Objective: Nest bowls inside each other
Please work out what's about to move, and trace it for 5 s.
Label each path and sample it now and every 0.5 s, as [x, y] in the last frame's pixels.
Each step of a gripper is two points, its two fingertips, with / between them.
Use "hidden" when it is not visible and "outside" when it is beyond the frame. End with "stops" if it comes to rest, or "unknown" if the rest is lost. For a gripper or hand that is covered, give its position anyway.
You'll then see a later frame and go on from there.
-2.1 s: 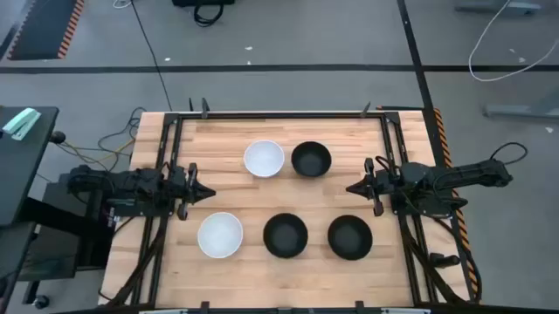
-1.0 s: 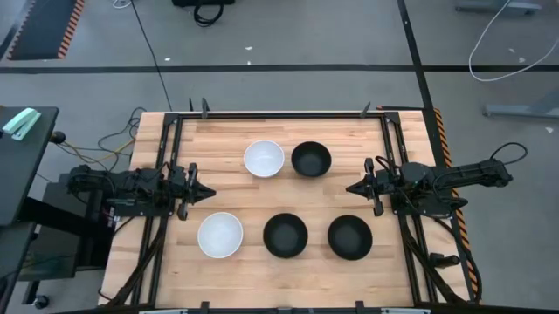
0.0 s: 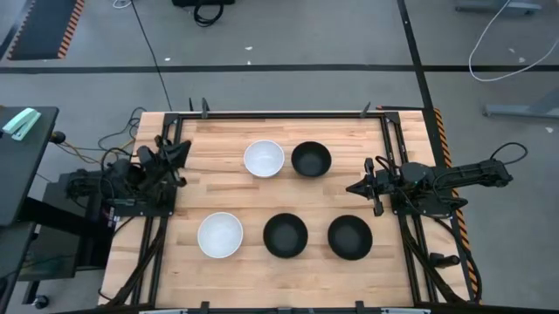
robot's left gripper: [190, 141]/[191, 141] [193, 138]/[194, 138] [189, 131]/[190, 131] [188, 130]/[188, 130] [198, 144]/[198, 144] [199, 145]/[198, 146] [199, 146]/[199, 146] [202, 148]/[202, 148] [205, 150]/[205, 150] [206, 151]/[206, 151] [209, 154]/[209, 154]
robot's right gripper: [345, 190]/[345, 189] [346, 189]/[345, 188] [354, 175]/[354, 174] [371, 148]/[371, 147] [396, 122]/[396, 121] [367, 113]/[367, 113] [352, 127]/[356, 125] [348, 135]/[354, 134] [337, 137]/[343, 135] [334, 147]/[339, 145] [328, 156]/[333, 153]

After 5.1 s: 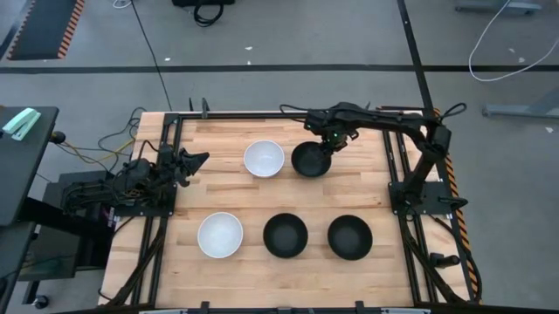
black bowl: [311, 159] [310, 159] [308, 160] [307, 160] [309, 156] [318, 169] [330, 194] [341, 216] [343, 227] [346, 231] [342, 221]
black bowl: [350, 237] [350, 237] [350, 237] [350, 237] [350, 237] [350, 237] [350, 237] [350, 237] [350, 237] [349, 236] [342, 224]
robot's right gripper: [327, 155]/[332, 152] [323, 153]/[328, 151] [317, 157]/[322, 154] [317, 156]/[319, 155] [319, 153]/[319, 153] [330, 149]/[331, 149] [345, 175]/[346, 175] [361, 210]/[361, 209] [362, 222]/[362, 222] [366, 231]/[366, 231] [361, 222]/[361, 222]

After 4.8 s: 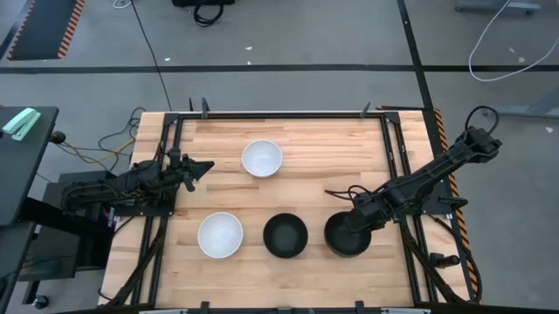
black bowl: [348, 233] [334, 204] [325, 182] [322, 188] [321, 189] [324, 195] stops
black bowl: [348, 235] [334, 206] [325, 185] [322, 189] [322, 193] [324, 197] stops
robot's right gripper: [365, 230]/[365, 230] [353, 205]/[353, 205] [340, 179]/[340, 179] [336, 184]/[338, 183] [336, 183]/[338, 183] [339, 188]/[341, 187] [337, 189]/[342, 187] [337, 185]/[343, 183] [337, 177]/[343, 175] [339, 185]/[341, 184] [340, 189]/[340, 189]

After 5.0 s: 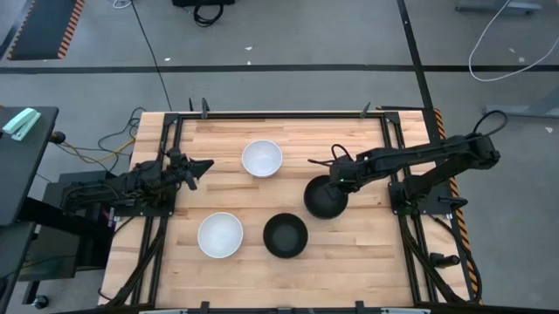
robot's left gripper: [214, 161]/[214, 162] [214, 161]/[214, 162] [213, 161]/[214, 161] [214, 161]/[214, 162] [217, 167]/[217, 168] [220, 156]/[221, 157] [233, 147]/[236, 149] [234, 148]/[238, 149] [246, 146]/[250, 148] [246, 150]/[251, 152] [252, 149]/[254, 150]
robot's right gripper: [340, 189]/[340, 189] [326, 184]/[326, 184] [316, 173]/[316, 173] [312, 176]/[312, 176] [321, 171]/[322, 171] [328, 174]/[329, 173] [338, 180]/[339, 179] [344, 180]/[345, 179] [346, 181]/[347, 180] [347, 179]/[348, 178] [351, 183]/[351, 182]

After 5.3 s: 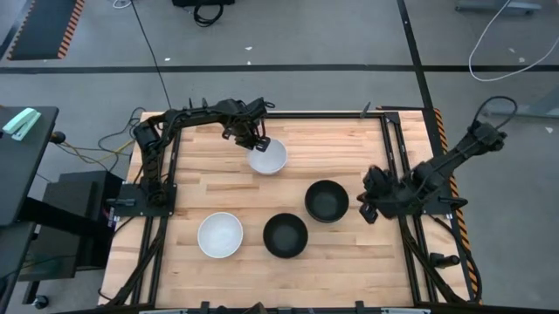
black bowl: [327, 201] [326, 200] [324, 199] [312, 188] [293, 171] [289, 169] stops
black bowl: [327, 202] [326, 202] [324, 201] [312, 189] [293, 173] [289, 171] stops
white bowl: [267, 156] [270, 156] [278, 153] [279, 160] [279, 161] [280, 160] [283, 162] [287, 166] stops
robot's left gripper: [252, 149]/[253, 149] [255, 153]/[255, 153] [267, 142]/[267, 142] [265, 147]/[265, 148] [265, 149]/[265, 149] [266, 147]/[266, 147] [268, 151]/[268, 151] [273, 157]/[273, 157] [276, 151]/[279, 153] [270, 145]/[275, 148] [259, 150]/[264, 154]
robot's right gripper: [358, 199]/[358, 198] [354, 222]/[354, 222] [344, 220]/[344, 220] [325, 205]/[325, 205] [308, 186]/[308, 186] [307, 182]/[307, 182] [315, 168]/[315, 168] stops

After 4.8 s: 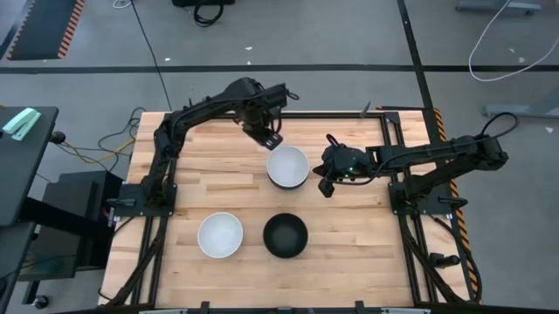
white bowl: [220, 235] [220, 235] [220, 235] [220, 233] [219, 232] [219, 230] [218, 230] [218, 230] [225, 230] [232, 229] [240, 219]
robot's left gripper: [259, 143]/[264, 147] [254, 168]/[258, 173] [230, 197]/[234, 202] [214, 214]/[220, 217] [211, 218]/[216, 222] [209, 215]/[214, 218] [208, 206]/[213, 209] [210, 207]/[214, 211] [214, 218]/[218, 221] [219, 220]/[220, 220] [227, 207]/[227, 207]
robot's right gripper: [313, 171]/[314, 170] [314, 171]/[314, 171] [314, 175]/[314, 174] [314, 177]/[314, 177] [314, 180]/[314, 179] [314, 180]/[314, 179] [314, 183]/[314, 182] [314, 190]/[315, 189] stops

